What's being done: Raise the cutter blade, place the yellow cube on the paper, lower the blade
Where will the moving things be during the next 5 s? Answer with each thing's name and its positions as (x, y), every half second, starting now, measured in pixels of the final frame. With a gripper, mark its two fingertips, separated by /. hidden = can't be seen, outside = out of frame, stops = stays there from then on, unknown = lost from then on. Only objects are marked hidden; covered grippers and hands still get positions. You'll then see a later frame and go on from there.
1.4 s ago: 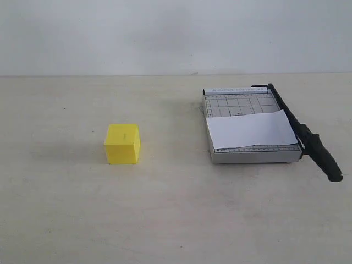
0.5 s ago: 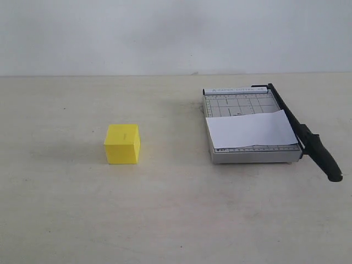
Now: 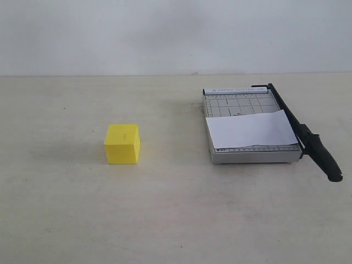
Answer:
right gripper: outside outside outside outside outside outside outside (349, 122)/(350, 112) (322, 132)/(325, 114) (306, 145)/(308, 123) (304, 152)/(302, 132)

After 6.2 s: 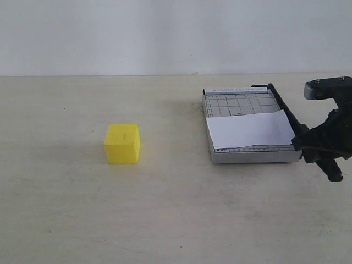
black cutter blade arm: (306, 134) (309, 126) (312, 110) (312, 103) stops
left gripper: outside outside outside outside outside outside (99, 122)/(91, 112) (169, 114)/(184, 97) (185, 134)/(197, 116) (226, 139)/(232, 119) (249, 138)/(245, 118)
right gripper: (305, 158)/(293, 143) (309, 144)/(296, 127) (312, 118)/(301, 97) (305, 97)/(302, 76) (314, 62)/(316, 37) (312, 109)/(327, 102) (306, 188)/(333, 204) (347, 155)/(349, 142) outside outside outside

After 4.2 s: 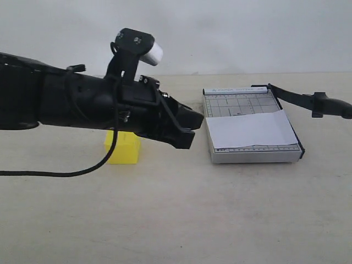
white paper sheet: (251, 130) (251, 130) (251, 130) (251, 130) (251, 130) (252, 129) (252, 129) (252, 129) (252, 129) (254, 129) (268, 131)
left gripper: (191, 141)/(202, 121) (250, 137)/(252, 118) (249, 138)/(240, 118) (246, 145)/(236, 126) (245, 149)/(235, 128) (249, 147)/(238, 127) (249, 142)/(238, 123) (248, 136)/(237, 117) (247, 144)/(236, 125) (247, 153)/(237, 133) (260, 151)/(248, 130)

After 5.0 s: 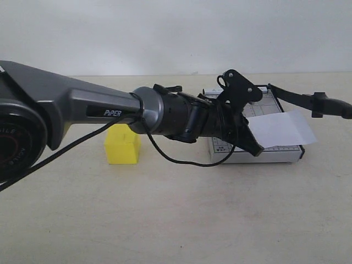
left gripper: (260, 151)/(248, 130) (254, 126)/(242, 108) (186, 111)/(172, 88) (163, 112)/(152, 95) (140, 114)/(132, 101) (147, 140)/(139, 125) (167, 130)/(159, 116) (143, 117)/(135, 104) (155, 130)/(147, 120) (154, 132)/(147, 122) (154, 134)/(146, 123)

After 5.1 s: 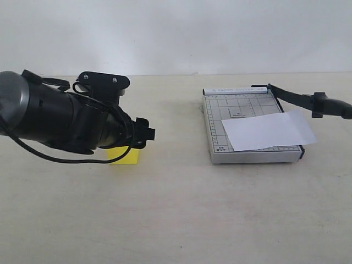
yellow cube: (122, 144) (122, 144) (122, 144) (122, 144) (123, 144) (149, 123) (175, 103) (214, 94) (239, 98) (247, 104) (246, 112)
left gripper: (153, 134)/(146, 123) (158, 137)/(151, 127) (162, 133)/(154, 122) (161, 134)/(153, 123) (159, 136)/(147, 124) (183, 117)/(170, 102) (206, 97)/(192, 81) (252, 92)/(238, 72) (279, 97)/(266, 78) (289, 109)/(274, 89) (287, 120)/(275, 100)

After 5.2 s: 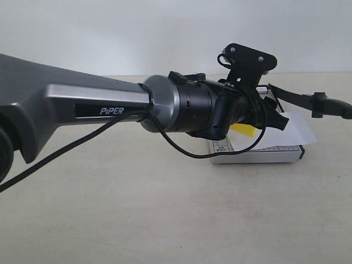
left gripper: (286, 124)/(274, 103) (283, 126)/(272, 107) (284, 126)/(274, 107) (295, 63)/(283, 45) outside outside outside outside outside outside outside

